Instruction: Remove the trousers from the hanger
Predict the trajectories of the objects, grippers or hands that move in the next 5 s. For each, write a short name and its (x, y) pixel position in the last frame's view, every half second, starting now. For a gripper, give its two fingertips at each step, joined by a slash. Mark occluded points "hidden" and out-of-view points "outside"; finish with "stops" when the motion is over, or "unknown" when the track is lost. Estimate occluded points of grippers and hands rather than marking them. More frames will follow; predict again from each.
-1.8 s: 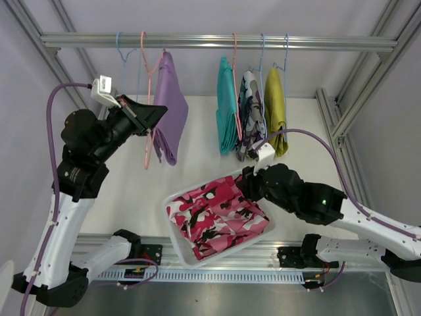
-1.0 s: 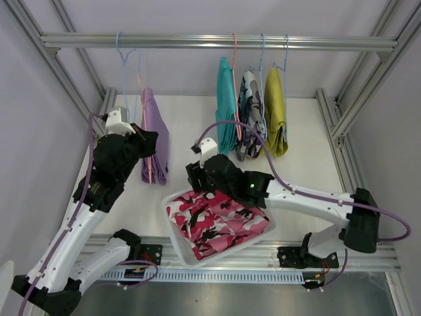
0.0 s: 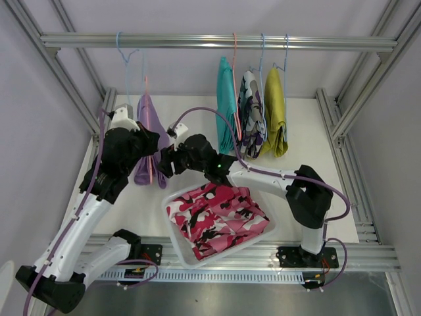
purple trousers: (151, 144) (151, 143) (153, 142) (157, 141) (168, 139) (179, 140) (186, 132) (209, 124) (219, 126) (223, 133) (231, 130)
pink wire hanger: (149, 131) (149, 131) (150, 130) (151, 129) (154, 126) (160, 121) (167, 115) (185, 112) (196, 117) (203, 123) (213, 126)
robot's left gripper: (158, 134)/(158, 134) (158, 134)/(158, 134) (160, 134)/(160, 134) (161, 132)/(161, 132) (163, 132)/(163, 132) (166, 130)/(166, 130) (168, 127)/(168, 127) (175, 133)/(175, 133) (186, 141)/(186, 141) (181, 139)/(181, 139) (191, 149)/(191, 149)
robot's right gripper: (157, 168)/(168, 159) (152, 164)/(163, 156) (154, 158)/(163, 152) (159, 148)/(159, 148) (162, 133)/(162, 133) (166, 123)/(166, 123) (175, 110)/(175, 110) (217, 91)/(217, 91) (237, 95)/(237, 95) (229, 118)/(229, 118) (228, 96)/(228, 96)

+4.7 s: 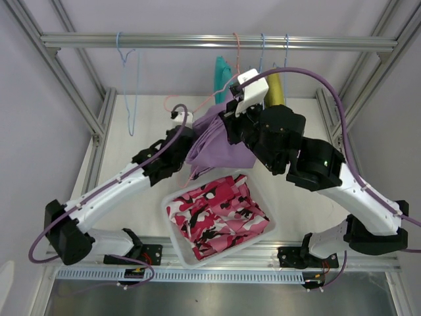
purple trousers: (222, 138) (237, 127) (246, 123) (261, 137) (275, 153) (289, 168) (266, 179) (255, 190) (243, 201) (227, 204) (214, 205)
pink wire hanger: (205, 125) (216, 125) (220, 120) (212, 119) (204, 119) (196, 119) (194, 117) stops
robot's left gripper: (185, 145)/(185, 145) (193, 149)/(193, 149) (197, 148)/(197, 148) (189, 146)/(189, 146) (180, 149)/(180, 149) (170, 139)/(170, 139) stops
robot's right gripper: (222, 111)/(222, 111) (234, 94)/(234, 94) (252, 95)/(252, 95) (303, 97)/(303, 97) (358, 101)/(358, 101) (302, 139)/(302, 139) (255, 155)/(255, 155) (239, 177)/(239, 177) (203, 201)/(203, 201) (180, 229)/(180, 229) (179, 235)/(182, 230)

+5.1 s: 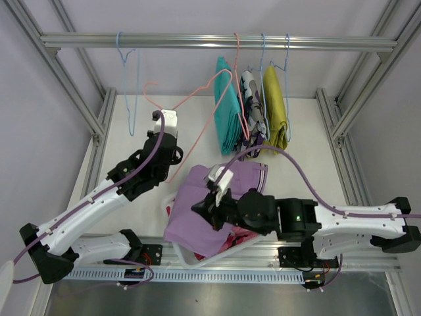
pink wire hanger: (191, 117) (186, 115) (186, 115) (188, 116) (189, 116) (191, 119) (193, 122) (194, 123) (198, 124) (199, 125) (194, 128)
robot's left gripper: (167, 139)/(167, 139) (165, 138)/(165, 138) (166, 138)/(166, 138) (166, 138)/(166, 138) (168, 139)/(168, 139) (171, 141)/(171, 141) (175, 143)/(175, 143) (176, 143)/(176, 143) (177, 144)/(177, 144) (180, 145)/(180, 145) (176, 152)/(176, 152)
robot's right gripper: (191, 208)/(191, 208) (213, 205)/(213, 205) (208, 200)/(208, 200) (226, 206)/(226, 206) (219, 199)/(225, 195) (208, 152)/(223, 145) (198, 149)/(213, 141) (195, 155)/(209, 145) (201, 158)/(214, 145) (204, 140)/(210, 136) (212, 131)/(212, 131)

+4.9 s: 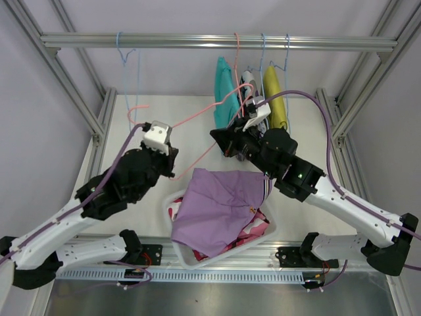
pink wire hanger: (195, 128) (191, 134) (184, 136) (177, 135) (175, 137) (177, 139) (172, 137) (168, 119) (169, 89) (177, 86) (174, 83)
robot's left gripper: (177, 149)/(177, 149) (180, 160)/(180, 160) (176, 164)/(176, 164) (176, 164)/(176, 164) (182, 165)/(182, 165) (183, 161)/(183, 161) (176, 148)/(176, 148) (174, 139)/(174, 139) (177, 96)/(177, 96) (186, 98)/(186, 98) (184, 97)/(184, 97)
robot's right gripper: (213, 131)/(213, 131) (207, 132)/(207, 132) (194, 137)/(194, 137) (169, 127)/(169, 127) (164, 131)/(164, 131) (163, 132)/(174, 132) (178, 135)/(194, 131) (222, 150)/(236, 141) (236, 166)/(250, 158) (235, 174)/(251, 166) (236, 178)/(252, 171)

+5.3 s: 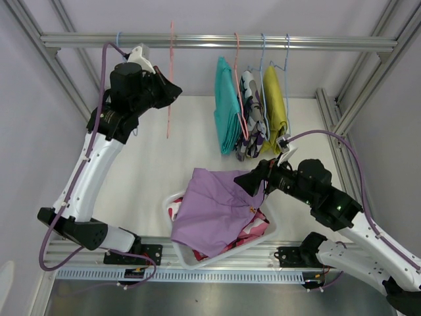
pink wire hanger: (170, 80) (171, 80) (175, 84) (174, 84) (174, 84) (176, 84) (176, 84) (177, 84) stops
teal trousers: (228, 109) (228, 109) (228, 109) (228, 109) (228, 109) (228, 108) (229, 106) (227, 111) (223, 122) (219, 133) (220, 148)
pink wire hanger: (239, 87) (239, 87) (239, 87) (239, 87) (239, 87) (239, 87) (239, 86) (233, 91) (223, 101) (213, 111) (217, 144)
robot's left gripper: (180, 90)/(180, 90) (180, 91)/(180, 91) (170, 117)/(184, 111) (149, 128)/(170, 124) (211, 106)/(230, 102) (236, 100)/(255, 95) (254, 101)/(256, 100) (245, 100)/(246, 100) (234, 79)/(234, 79) (204, 100)/(204, 100) (216, 188)/(216, 188)
robot's right gripper: (235, 178)/(252, 171) (234, 179)/(250, 173) (235, 185)/(250, 179) (238, 189)/(253, 183) (245, 194)/(260, 189) (250, 199)/(264, 194) (248, 202)/(263, 198) (247, 204)/(261, 200) (246, 205)/(260, 201) (245, 205)/(259, 201) (241, 202)/(253, 198)

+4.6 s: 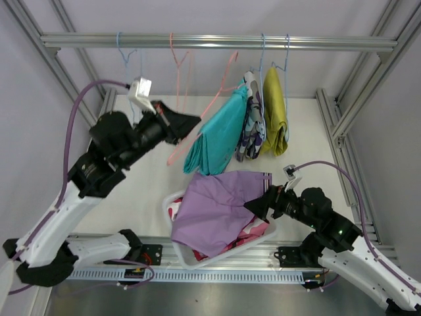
teal trousers: (218, 136) (220, 150) (219, 160) (218, 162) (218, 162) (218, 162) (218, 162) (224, 155) (223, 147) (208, 147) (198, 146)
pink wire hanger: (210, 113) (219, 149) (228, 169) (232, 172) (233, 172) (234, 174) (232, 175) (224, 164) (211, 141) (194, 128) (183, 126)
robot's left gripper: (200, 117)/(200, 117) (218, 194)/(218, 194) (226, 199)/(226, 199) (223, 201)/(223, 201) (225, 204)/(232, 207) (236, 207)/(239, 210) (239, 210)/(239, 210) (227, 195)/(227, 195) (208, 147)/(208, 147) (181, 139)/(181, 139) (183, 140)/(183, 140)
robot's right gripper: (245, 204)/(258, 200) (240, 201)/(252, 195) (225, 185)/(236, 181) (225, 175)/(225, 175) (227, 174)/(227, 174) (226, 176)/(226, 176) (227, 177)/(227, 176) (239, 178)/(249, 171) (238, 178)/(253, 172) (205, 157)/(226, 149) (194, 160)/(215, 152)

